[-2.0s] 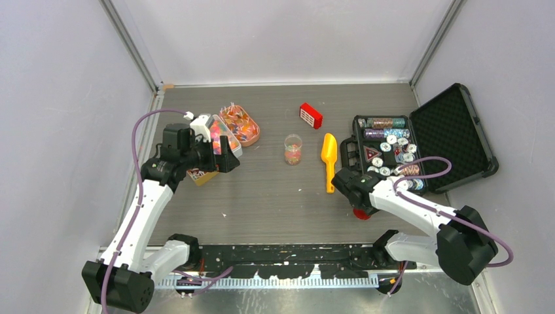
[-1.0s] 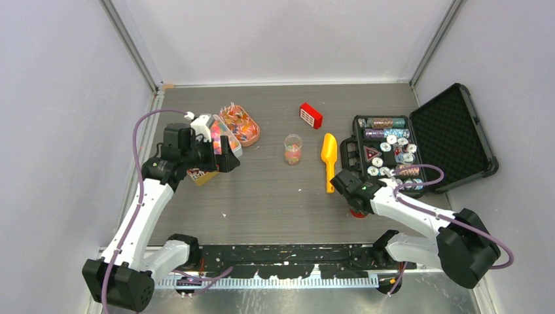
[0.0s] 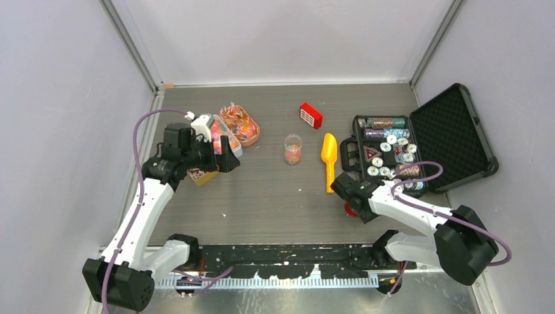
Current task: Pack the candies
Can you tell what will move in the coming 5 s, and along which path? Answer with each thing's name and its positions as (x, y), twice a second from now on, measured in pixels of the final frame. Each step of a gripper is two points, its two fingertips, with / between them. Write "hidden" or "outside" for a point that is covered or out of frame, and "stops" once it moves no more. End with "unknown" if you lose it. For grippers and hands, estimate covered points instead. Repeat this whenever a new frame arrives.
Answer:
red round lid: (353, 208) (338, 207) (325, 211) (323, 212) (323, 212) (323, 212) (323, 212) (316, 198) (305, 162) (300, 148) (296, 143)
robot's right gripper: (357, 197)/(368, 213) (338, 198)/(348, 208) (318, 202)/(335, 209) (313, 206)/(333, 208) (311, 209)/(331, 208) (313, 209)/(334, 207) (315, 211)/(331, 209) (308, 197)/(326, 194) (296, 156)/(313, 152) (292, 144)/(309, 140) (286, 141)/(303, 137)

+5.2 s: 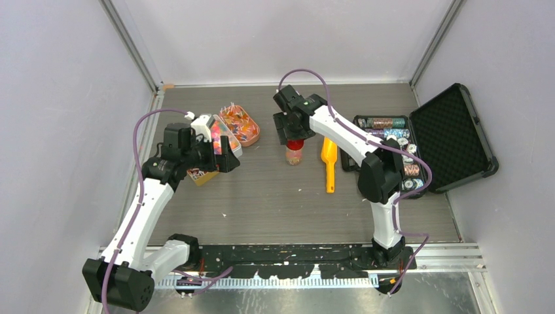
robot's left gripper: (216, 160)/(239, 162) (214, 159)/(237, 161) (230, 154)/(245, 152) (272, 138)/(280, 136) (282, 139)/(288, 137) (282, 140)/(290, 137) (285, 144)/(293, 142) (284, 143)/(292, 142) (282, 134)/(297, 134) (288, 136)/(303, 139) (289, 139)/(303, 143)
robot's right gripper: (286, 143)/(304, 138) (283, 138)/(303, 132) (299, 130)/(313, 129) (298, 129)/(306, 130) (297, 135)/(304, 135) (297, 134)/(306, 135) (299, 142)/(304, 143) (297, 140)/(310, 142) (305, 143)/(319, 135) (297, 152)/(308, 139) (291, 152)/(300, 140)

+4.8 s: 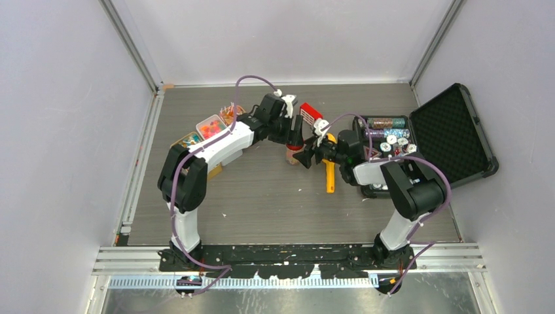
red round lid: (295, 143) (295, 143) (295, 143) (289, 151) (286, 154) (286, 154) (286, 154) (283, 156) (282, 156) (281, 153) (281, 152)
clear jar with candies: (294, 152) (294, 152) (293, 152) (288, 159) (286, 161) (285, 160) (285, 160) (282, 164) (282, 164) stops
robot's left gripper: (287, 140)/(303, 143) (289, 138)/(302, 143) (287, 140)/(295, 148) (280, 140)/(291, 150) (278, 140)/(294, 154) (277, 143)/(295, 155) (282, 147)/(292, 157) (282, 151)/(286, 164) (284, 151)/(283, 165) (284, 146)/(282, 163) (280, 141)/(279, 163)
robot's right gripper: (293, 155)/(303, 142) (290, 152)/(299, 140) (290, 155)/(297, 142) (286, 163)/(291, 149) (284, 166)/(289, 150) (283, 164)/(288, 149) (283, 164)/(287, 149) (282, 168)/(284, 153) (282, 169)/(283, 154) (283, 167)/(284, 150) (285, 165)/(289, 147)

